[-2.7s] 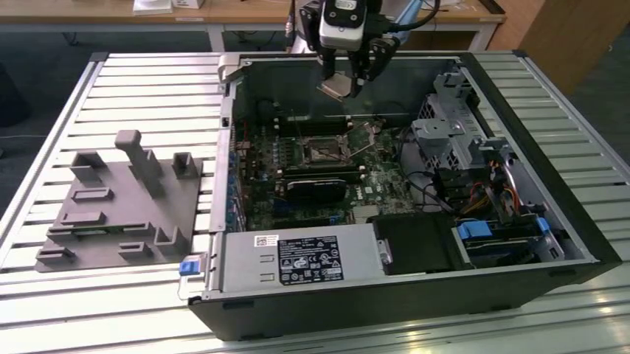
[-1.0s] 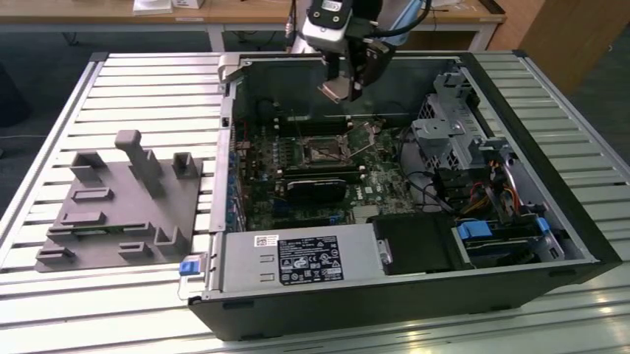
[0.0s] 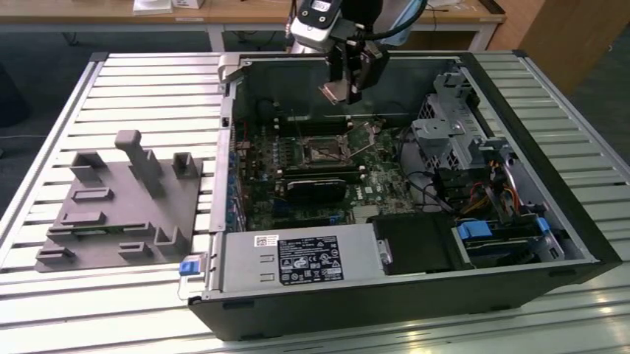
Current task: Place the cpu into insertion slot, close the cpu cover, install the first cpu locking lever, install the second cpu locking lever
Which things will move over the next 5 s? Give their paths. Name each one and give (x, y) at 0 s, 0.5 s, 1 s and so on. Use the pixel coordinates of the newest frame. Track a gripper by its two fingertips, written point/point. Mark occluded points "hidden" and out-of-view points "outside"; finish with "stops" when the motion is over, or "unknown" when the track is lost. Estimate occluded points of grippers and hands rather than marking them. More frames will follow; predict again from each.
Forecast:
gripper: (351, 110)/(336, 92) (350, 111)/(337, 93) (349, 112)/(338, 94) (349, 114)/(339, 95) (348, 115)/(340, 96) (347, 117)/(341, 97) (347, 118)/(341, 98) stops

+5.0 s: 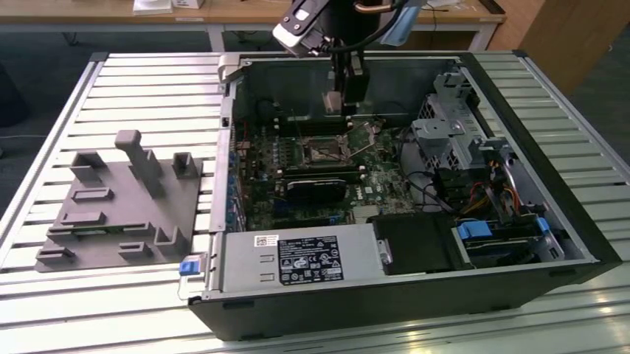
silver CPU: (339, 102) (338, 105) (338, 108) (338, 110) (338, 113) (337, 115) (336, 116) (336, 118) stops
gripper: (346, 122)/(341, 103) (346, 125)/(340, 106) (346, 128)/(340, 109) (345, 131)/(340, 112) (345, 133)/(340, 114) (345, 133)/(339, 115) (343, 134)/(338, 116) (343, 136)/(337, 118) stops

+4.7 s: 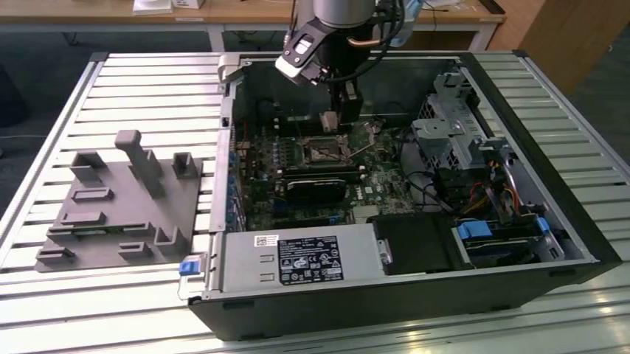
silver CPU: (335, 121) (335, 122) (334, 123) (333, 124) (332, 126) (329, 128) (328, 130) (328, 133) (327, 135) stops
gripper: (342, 139)/(336, 121) (341, 139)/(336, 121) (341, 140)/(335, 122) (339, 141)/(334, 123) (338, 143)/(333, 126) (335, 146)/(331, 128) (334, 148)/(330, 130) (334, 149)/(330, 132) (333, 151)/(329, 134) stops

